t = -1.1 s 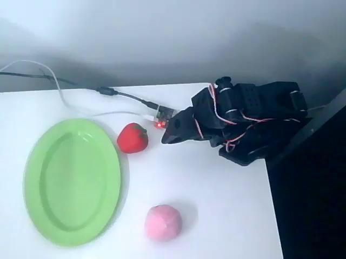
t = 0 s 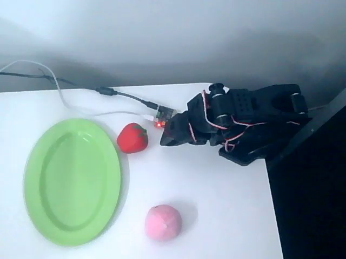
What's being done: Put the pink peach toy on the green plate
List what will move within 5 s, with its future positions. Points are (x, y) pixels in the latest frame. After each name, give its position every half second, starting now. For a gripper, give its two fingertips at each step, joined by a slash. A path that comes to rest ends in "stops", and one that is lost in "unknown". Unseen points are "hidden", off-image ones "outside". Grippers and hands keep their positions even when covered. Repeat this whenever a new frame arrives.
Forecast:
pink peach toy: (163, 223) (163, 223) (163, 223) (163, 223) (163, 223) (151, 213) (120, 187) (89, 162) (80, 170) (82, 183) (84, 181)
gripper: (150, 141)/(150, 141) (126, 139)/(140, 140) (134, 209)/(162, 203) (135, 252)/(167, 240) outside/(176, 248) outside/(160, 256) (139, 252)/(144, 250) (55, 171)/(61, 171) (45, 177)/(50, 176) (41, 193)/(58, 190) (37, 191)/(74, 185)

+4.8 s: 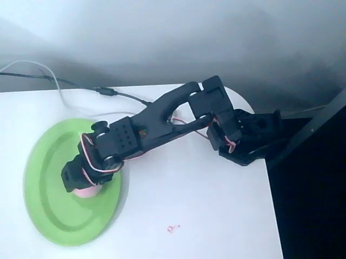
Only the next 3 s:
gripper: (41, 193)/(74, 188) (26, 167)/(66, 167) (97, 126)/(97, 126) (145, 125)/(145, 125) (154, 133)/(154, 133) (155, 135)/(155, 135) (155, 136)/(155, 136)

